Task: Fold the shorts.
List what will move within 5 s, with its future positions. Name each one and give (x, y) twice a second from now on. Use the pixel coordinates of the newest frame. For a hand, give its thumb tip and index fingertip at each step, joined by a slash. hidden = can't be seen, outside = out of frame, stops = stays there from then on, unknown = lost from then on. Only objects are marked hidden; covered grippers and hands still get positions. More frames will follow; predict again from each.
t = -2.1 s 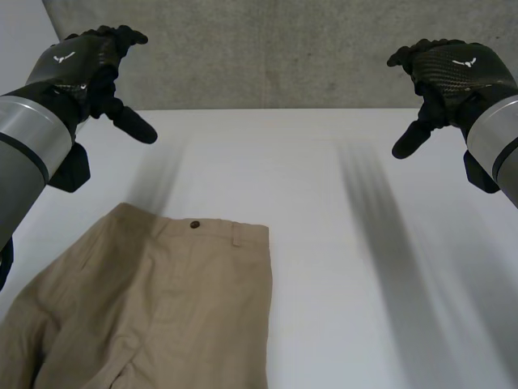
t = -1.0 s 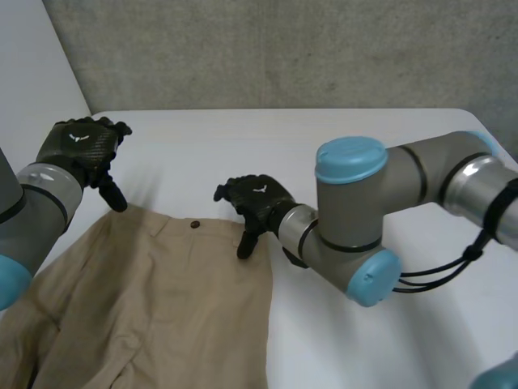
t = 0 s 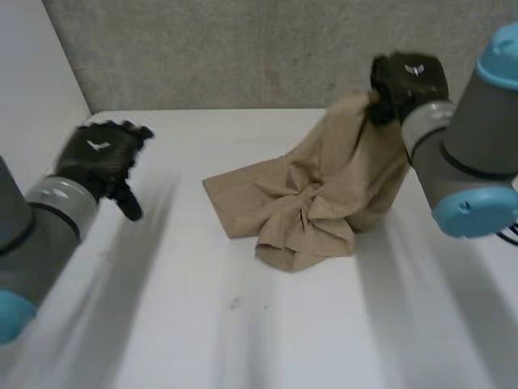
khaki shorts: (317, 188) (324, 180) (335, 169) (310, 196) (269, 234) (269, 236) (269, 236) (271, 236) (275, 237) (278, 205) (247, 53)
left black robot hand: (136, 216)/(151, 135) (277, 274)/(275, 199) (310, 245)/(302, 186) (251, 208)/(252, 178) (182, 226)/(196, 184) (161, 245)/(179, 181) (148, 263)/(164, 208) (154, 272)/(171, 221) (174, 275)/(193, 222) (176, 158)/(185, 140) (139, 84)/(142, 53)
right black robot hand: (372, 116)/(373, 91) (376, 96)/(380, 69) (363, 89)/(375, 56) (367, 142)/(376, 112) (362, 216)/(354, 174) (370, 228)/(347, 169) (352, 230)/(333, 192) (350, 225)/(334, 196) (358, 216)/(346, 189) (354, 155)/(338, 132) (341, 58)/(331, 27)

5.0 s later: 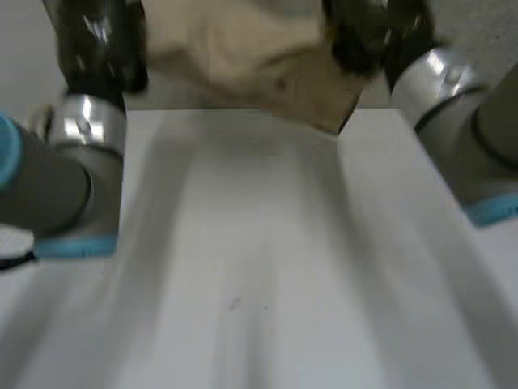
khaki shorts: (247, 53) (263, 205) (260, 213) (258, 218) (262, 223) (263, 268) (255, 275) (255, 275) (249, 271) stops
left black robot hand: (139, 84)/(142, 53) (184, 289)/(204, 226) (184, 292)/(198, 246) (179, 293)/(188, 261) (158, 299)/(167, 270) (151, 333)/(169, 293) (172, 211)/(186, 165) (180, 212)/(190, 192) (148, 222)/(156, 186) (166, 217)/(176, 197) (164, 215)/(171, 192)
right black robot hand: (341, 58)/(331, 27) (336, 242)/(321, 215) (339, 252)/(326, 225) (342, 260)/(330, 233) (351, 272)/(334, 246) (377, 321)/(344, 294) (372, 318)/(340, 291) (367, 314)/(339, 289) (365, 309)/(338, 282) stops

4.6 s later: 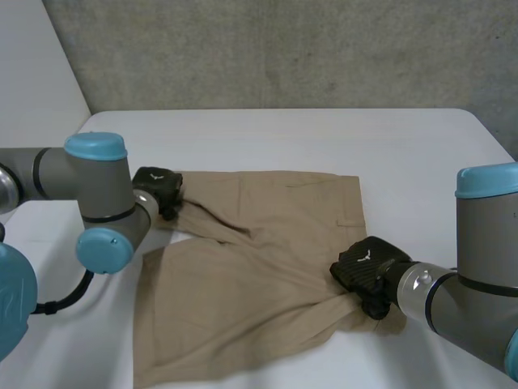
khaki shorts: (249, 271) (249, 271) (249, 271) (249, 271) (249, 271) (247, 271) (246, 270) (246, 270) (245, 270) (243, 269) (245, 260)
left black robot hand: (170, 216)/(180, 199) (162, 214)/(169, 190) (161, 215)/(165, 187) (168, 221)/(170, 196) (164, 228)/(166, 209) (146, 234)/(146, 220) (136, 255)/(136, 237) (137, 228)/(139, 202) (146, 253)/(149, 235) (128, 252)/(129, 224) (147, 305)/(157, 242)
right black robot hand: (366, 309)/(339, 282) (365, 309)/(338, 282) (365, 309)/(338, 282) (366, 309)/(339, 282) (365, 307)/(338, 281) (365, 306)/(338, 279) (363, 306)/(337, 279) (363, 306)/(337, 279) (364, 306)/(337, 279) (358, 295)/(334, 268) (348, 263)/(333, 239)

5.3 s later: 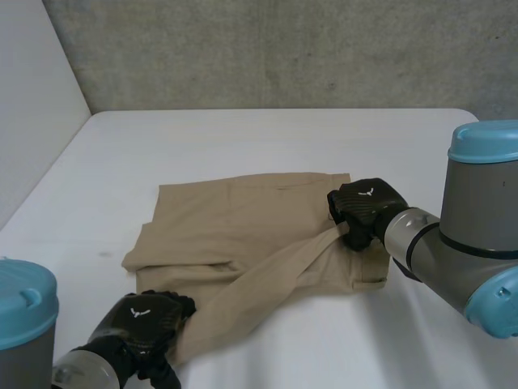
khaki shorts: (250, 252) (269, 277) (276, 269) (274, 238) (274, 241) (274, 244) (282, 247) (303, 251) (265, 254) (253, 274) (259, 280)
left black robot hand: (173, 387)/(191, 310) (129, 357)/(144, 314) (137, 290)/(148, 265) (178, 199)/(185, 180) (177, 225)/(183, 185) (176, 252)/(182, 191) (169, 267)/(175, 193) (155, 267)/(160, 191) (153, 262)/(158, 181) (173, 231)/(178, 144) (203, 300)/(206, 218)
right black robot hand: (346, 241)/(336, 219) (406, 316)/(372, 284) (400, 292)/(366, 262) (350, 203)/(332, 182) (365, 237)/(347, 207) (380, 270)/(362, 232) (405, 272)/(388, 234) (446, 225)/(430, 203) (259, 285)/(207, 235) (294, 239)/(253, 155) (319, 282)/(284, 214)

